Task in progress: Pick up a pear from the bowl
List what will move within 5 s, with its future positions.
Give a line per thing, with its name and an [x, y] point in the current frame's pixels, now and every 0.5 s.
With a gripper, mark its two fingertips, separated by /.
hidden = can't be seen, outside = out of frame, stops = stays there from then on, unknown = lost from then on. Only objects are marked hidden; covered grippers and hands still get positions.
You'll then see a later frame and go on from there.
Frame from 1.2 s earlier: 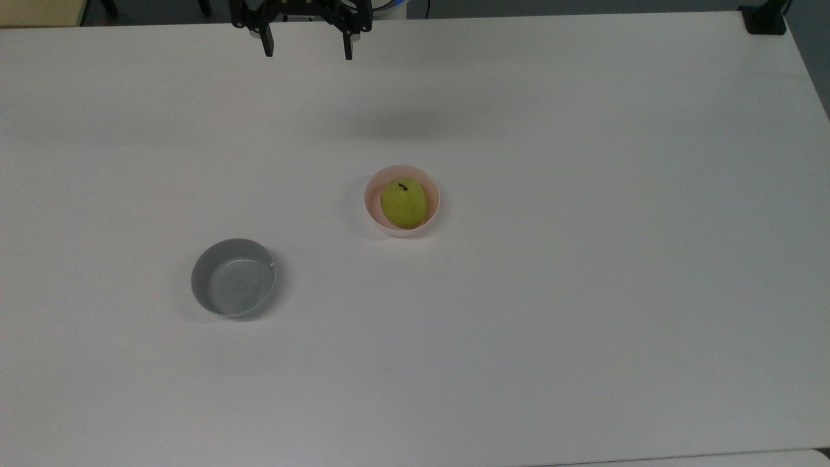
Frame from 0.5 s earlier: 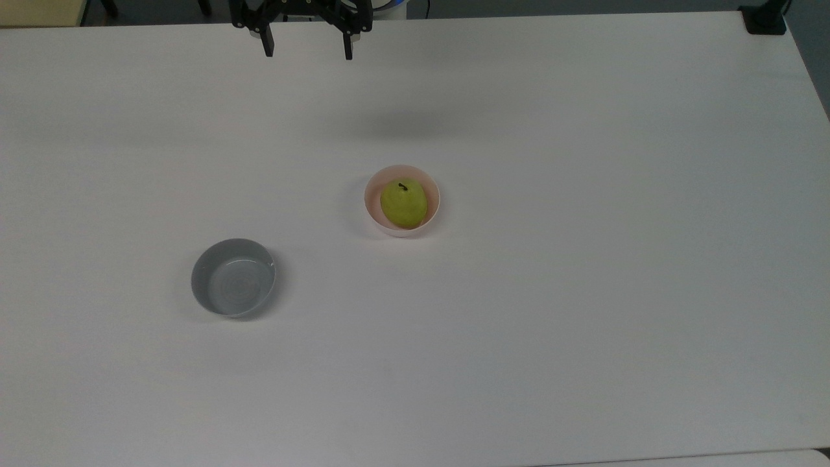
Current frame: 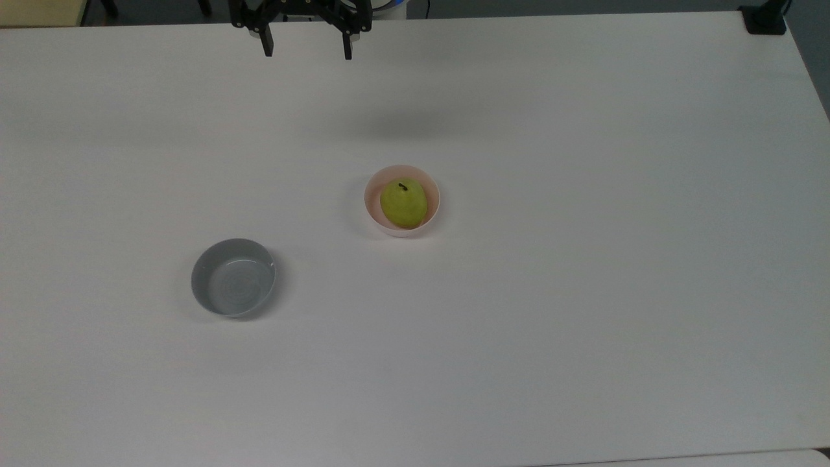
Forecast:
green pear: [403, 204] [403, 204] [403, 204] [403, 204] [403, 204] [403, 204] [402, 206] [402, 206] [402, 191] [357, 151] [271, 115]
black robot gripper: [268, 56]/[348, 58] [277, 74]/[354, 68] [314, 120]/[385, 106] [359, 172]/[424, 156] [374, 196]/[434, 179] [377, 208]/[430, 192] [382, 213]/[424, 201] [382, 213]/[424, 200] [381, 197]/[424, 185] [332, 156]/[380, 146] [243, 117]/[297, 113]

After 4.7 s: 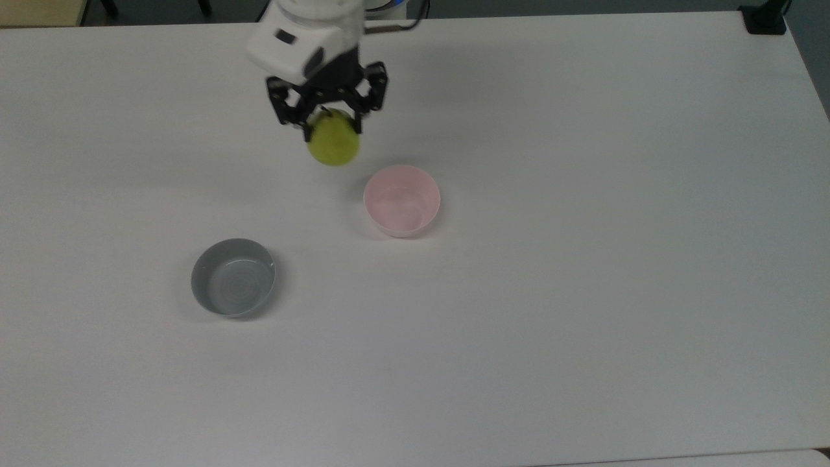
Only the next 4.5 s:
green pear: [333, 136] [247, 110] [195, 131] [157, 155] [161, 182] [164, 192] stops
black robot gripper: [307, 140]/[358, 132] [217, 111]/[273, 108] [166, 134]/[219, 130] [129, 159]/[179, 153] [133, 184]/[181, 179] [129, 191]/[184, 186] [114, 167]/[182, 162] [123, 80]/[200, 79] outside [265, 49]/[345, 42]

